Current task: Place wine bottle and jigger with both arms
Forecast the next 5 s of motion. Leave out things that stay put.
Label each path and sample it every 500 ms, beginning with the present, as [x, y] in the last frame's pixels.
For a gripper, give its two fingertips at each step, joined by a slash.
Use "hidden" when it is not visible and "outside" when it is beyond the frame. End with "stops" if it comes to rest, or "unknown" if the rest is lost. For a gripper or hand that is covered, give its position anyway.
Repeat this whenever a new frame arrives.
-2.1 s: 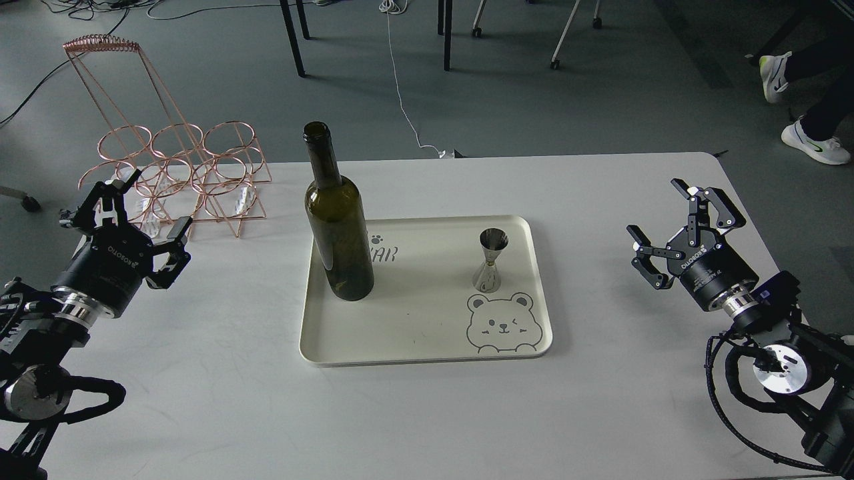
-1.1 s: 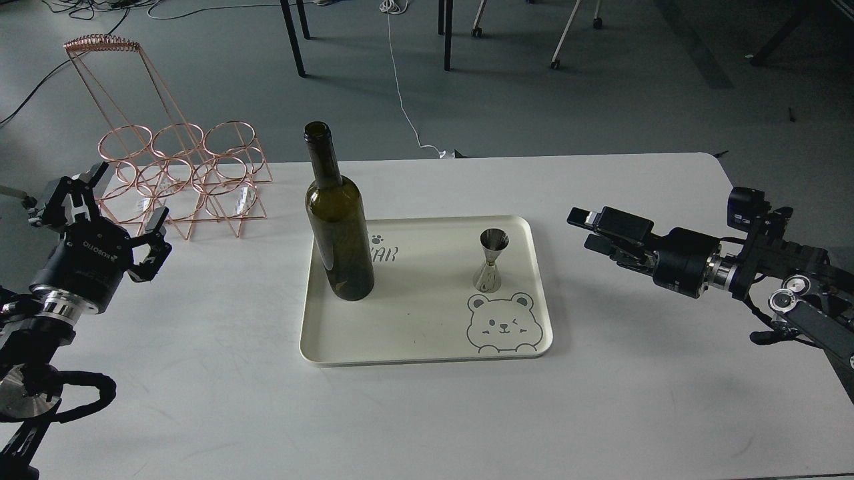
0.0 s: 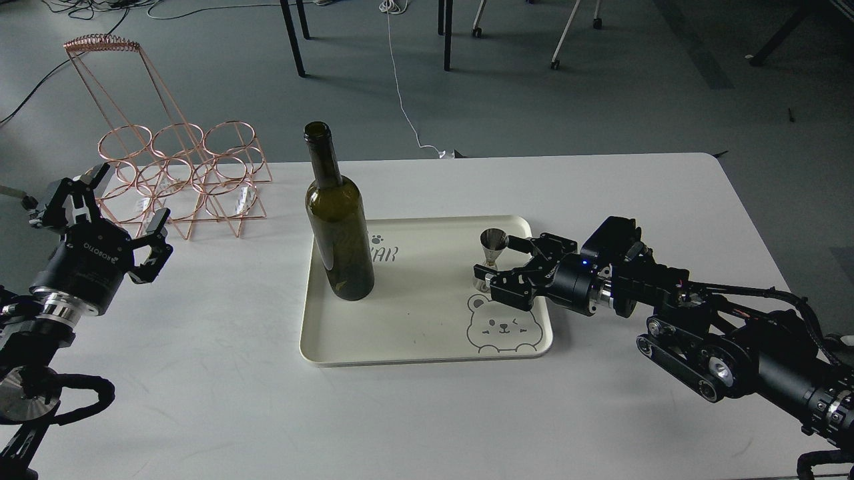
steel jigger: [491, 260] [491, 260] [491, 260] [490, 256] [514, 219] [589, 202] [634, 221] [646, 236] [651, 250] stops
robot's right gripper: [477, 272]/[506, 247] [474, 268]/[497, 249] [468, 259]/[481, 249] [470, 254]/[475, 250] [492, 205]/[499, 200] [579, 177]/[586, 175] [614, 209]/[621, 206] [633, 229]/[641, 227] [636, 239]/[646, 237] [628, 242]/[654, 236] [639, 245]/[680, 234]

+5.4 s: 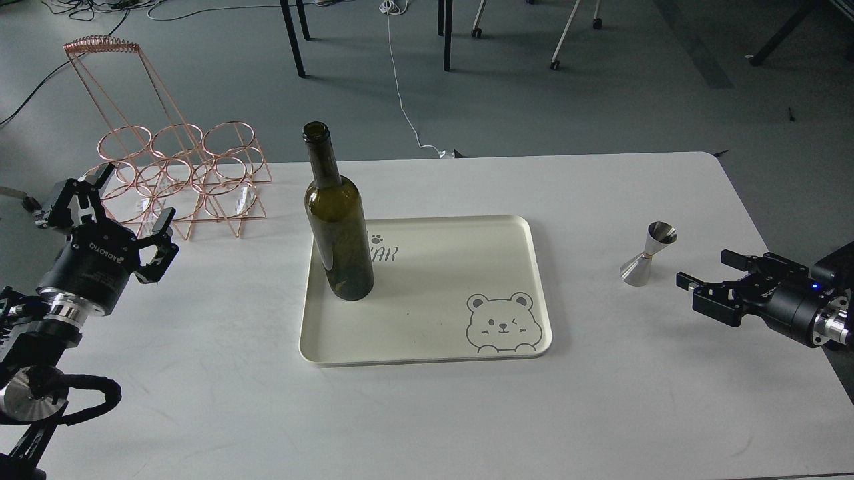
dark green wine bottle: [338, 220] [338, 220] [338, 220] [338, 220] [338, 220] [338, 220] [338, 220] [338, 220] [338, 220] [338, 220] [328, 176]
robot's left gripper: [113, 170]/[172, 209] [114, 169]/[173, 209] [70, 149]/[139, 188] [98, 117]/[157, 166] [250, 150]/[221, 141] [305, 174]/[263, 135] [332, 179]/[293, 141] [352, 177]/[323, 146] [360, 177]/[333, 148] [358, 162]/[345, 149] [354, 152]/[349, 146]
robot's right gripper: [677, 279]/[718, 259] [673, 150]/[685, 178] [602, 31]/[563, 89] [578, 107]/[538, 154] [578, 121]/[538, 166] stops

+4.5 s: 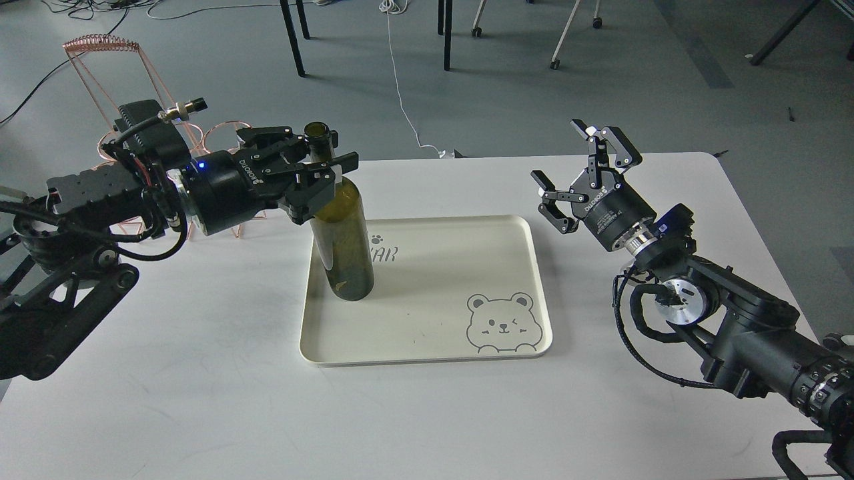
dark green wine bottle: [338, 220] [327, 171] [310, 122] [196, 67] [191, 71] [189, 81] [189, 86] [192, 95] [196, 100] [198, 111] [202, 125]
robot's left gripper: [357, 160]/[347, 150] [356, 144]/[350, 139] [297, 6]/[291, 1] outside outside outside outside outside [193, 8]/[184, 5] [193, 22]/[183, 19] [195, 41]/[184, 38]

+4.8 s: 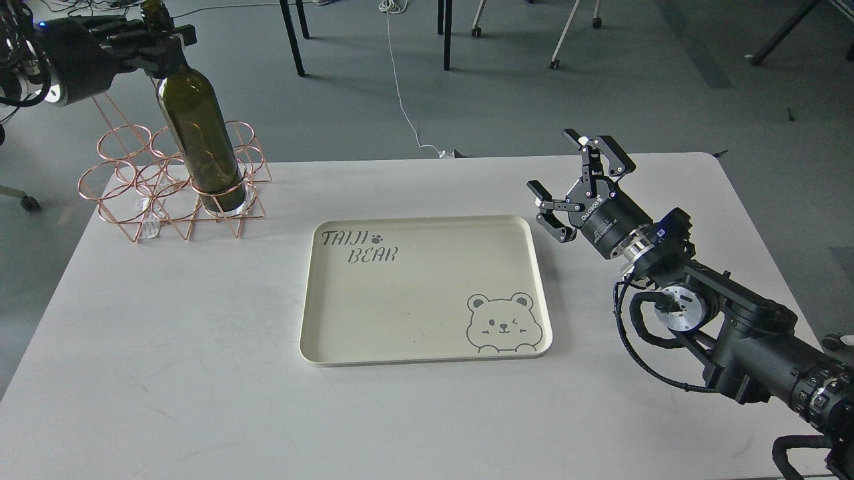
dark green wine bottle: [199, 120] [207, 133] [209, 138] [211, 145] [211, 149] [211, 147] [212, 150] stops
robot's left gripper: [192, 35]/[180, 32] [205, 57]/[193, 53] [208, 67]/[193, 63] [207, 76]/[188, 70] [214, 85]/[171, 72] [205, 76]/[190, 71] [203, 81]/[196, 79] [217, 91]/[168, 75] [208, 83]/[158, 67] outside outside

